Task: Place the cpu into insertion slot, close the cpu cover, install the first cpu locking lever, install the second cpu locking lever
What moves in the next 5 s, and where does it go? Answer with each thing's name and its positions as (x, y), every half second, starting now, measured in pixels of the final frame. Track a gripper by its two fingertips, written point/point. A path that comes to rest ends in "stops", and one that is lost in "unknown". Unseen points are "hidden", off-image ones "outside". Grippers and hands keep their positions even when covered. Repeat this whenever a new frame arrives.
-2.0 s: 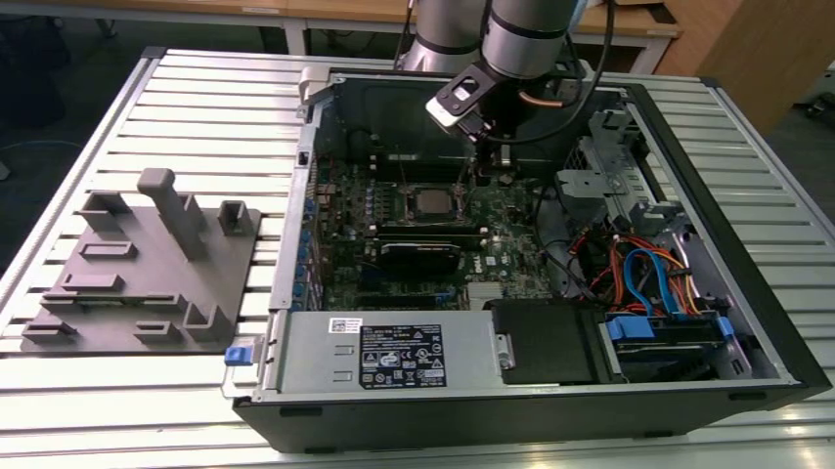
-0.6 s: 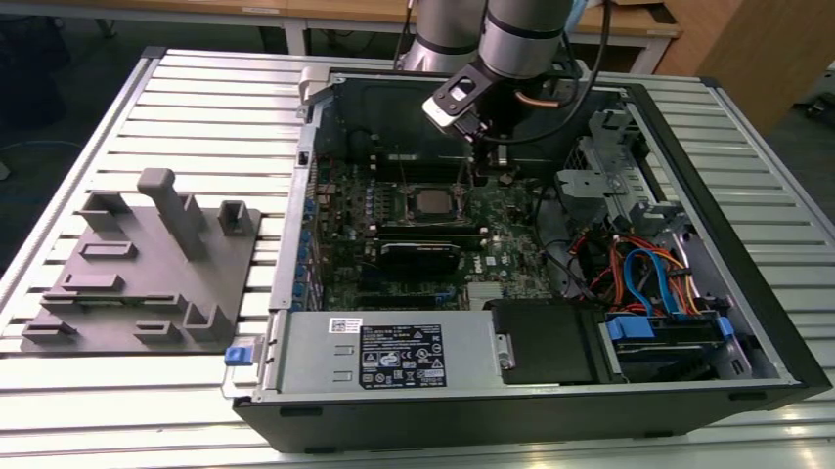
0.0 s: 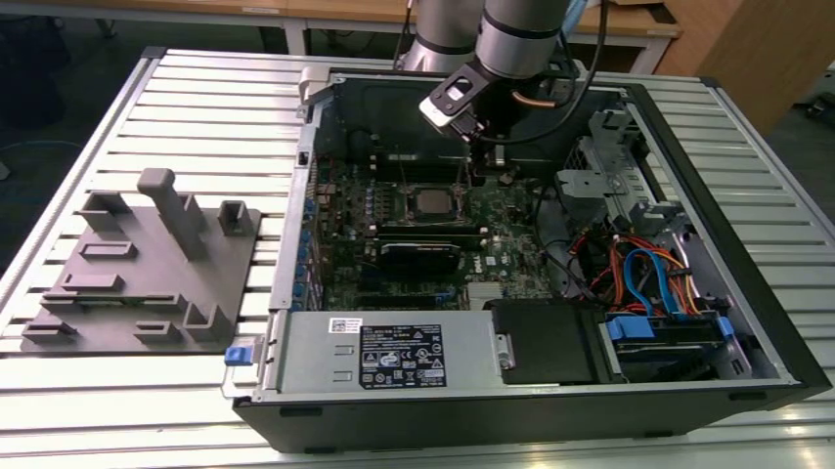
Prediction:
metal cpu socket cover: (461, 186) (458, 186) (448, 191) (434, 199) stops
gripper: (473, 190)/(473, 190) (471, 190)/(471, 190) (471, 190)/(471, 190) (470, 190)/(470, 190) (467, 191)/(467, 191) (461, 192)/(461, 192) (456, 193)/(456, 193) (453, 194)/(453, 194) (447, 195)/(447, 195) (441, 197)/(441, 197) (433, 199)/(433, 199)

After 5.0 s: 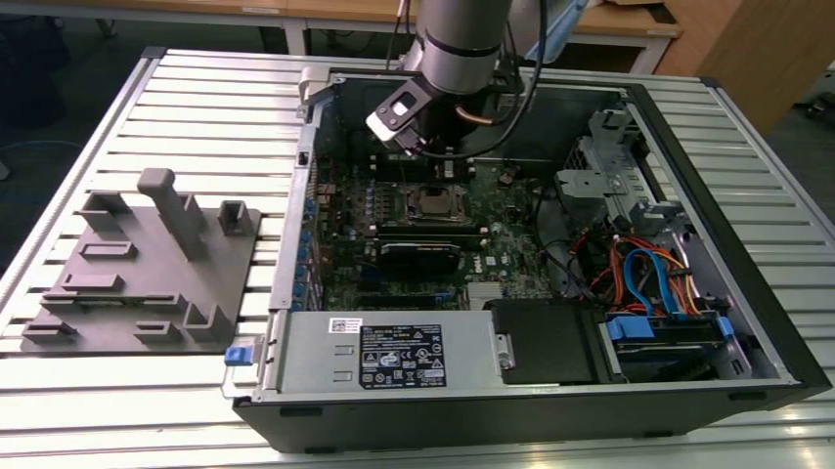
gripper: (433, 199)/(433, 199) (425, 202)/(425, 202) (422, 204)/(422, 203) (421, 204)/(421, 204) (418, 205)/(418, 205) (417, 207)/(417, 207) (417, 208)/(417, 208) (418, 207)/(418, 206) (418, 206)/(418, 206) (425, 206)/(425, 206) (431, 206)/(431, 206)

